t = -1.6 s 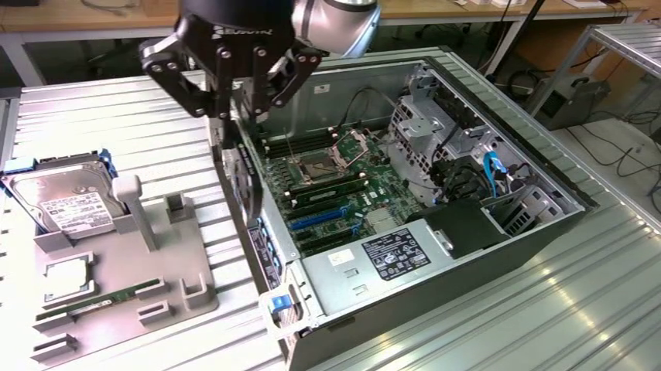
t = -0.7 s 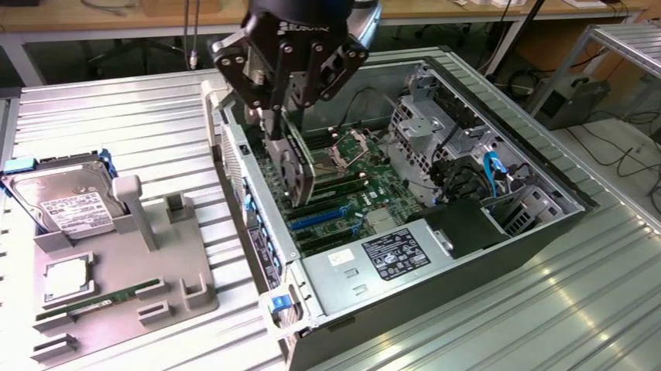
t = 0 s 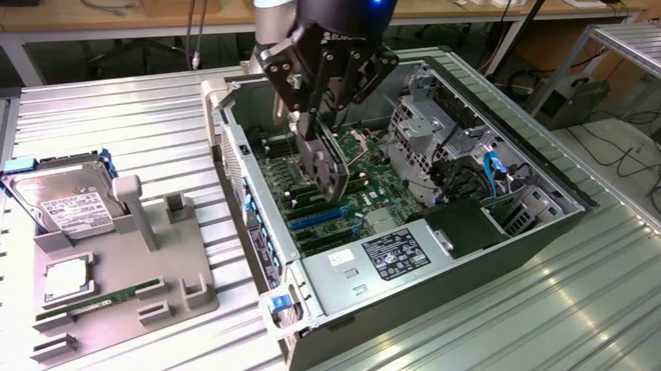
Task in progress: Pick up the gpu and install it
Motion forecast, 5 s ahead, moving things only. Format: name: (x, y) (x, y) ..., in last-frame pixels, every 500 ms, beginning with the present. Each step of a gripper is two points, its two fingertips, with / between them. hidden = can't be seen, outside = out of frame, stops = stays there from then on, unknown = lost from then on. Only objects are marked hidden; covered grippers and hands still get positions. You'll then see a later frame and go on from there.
graphics card: (315, 145) (339, 145) (360, 144) (373, 144) (381, 144) (381, 144) (381, 145) (380, 147) (379, 148) (377, 152) (375, 156)
black two-finger gripper: (307, 139)/(320, 135) (331, 141)/(344, 136) (353, 143)/(365, 138) (367, 144)/(378, 139) (375, 144)/(386, 139) (375, 145)/(386, 140) (374, 146)/(385, 141) (373, 148)/(384, 142) (373, 150)/(383, 144) (373, 155)/(382, 148) (373, 159)/(381, 152)

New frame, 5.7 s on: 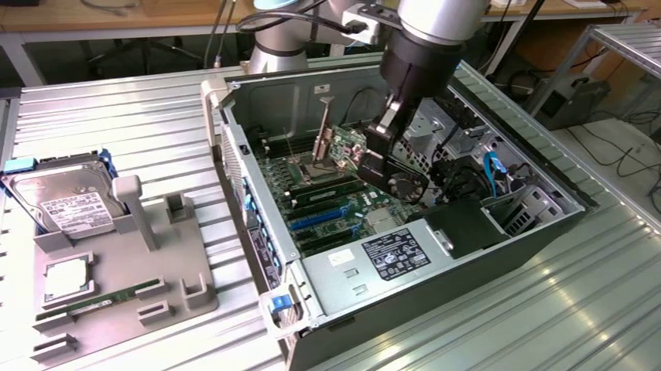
black two-finger gripper: (375, 165)/(382, 158) (378, 168)/(384, 160) (381, 170)/(385, 162) (386, 170)/(388, 162) (389, 170)/(391, 162) (391, 170)/(391, 162) stops

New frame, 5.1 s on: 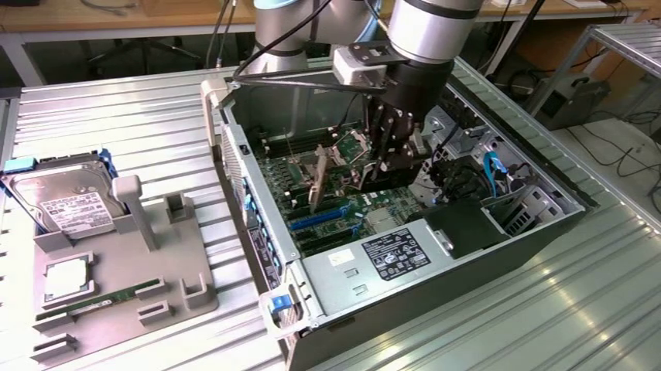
graphics card: (367, 172) (358, 175) (349, 177) (340, 179) (331, 182) (325, 185) (320, 189) (320, 190) (321, 191) (321, 193) (319, 197)
black two-finger gripper: (396, 170)/(391, 162) (384, 172)/(380, 164) (373, 175)/(369, 167) (362, 177)/(358, 169) (351, 180)/(347, 172) (344, 183)/(340, 175) (339, 187)/(335, 179) (339, 188)/(335, 180) (339, 189)/(335, 181) (339, 190)/(335, 182) (337, 195)/(333, 187)

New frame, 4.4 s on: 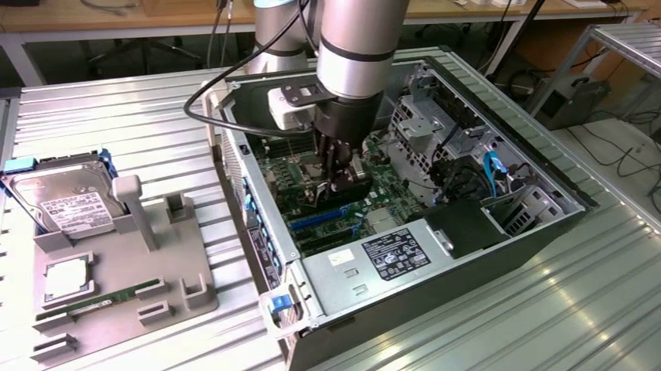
graphics card: (321, 192) (320, 196) (318, 201) (317, 206) stops
black two-finger gripper: (340, 190)/(336, 181) (337, 194)/(334, 186) (335, 198)/(332, 190) (334, 203)/(330, 195) (336, 207)/(328, 189) (332, 195)/(327, 182) (329, 188)/(325, 178) (329, 188)/(326, 180) stops

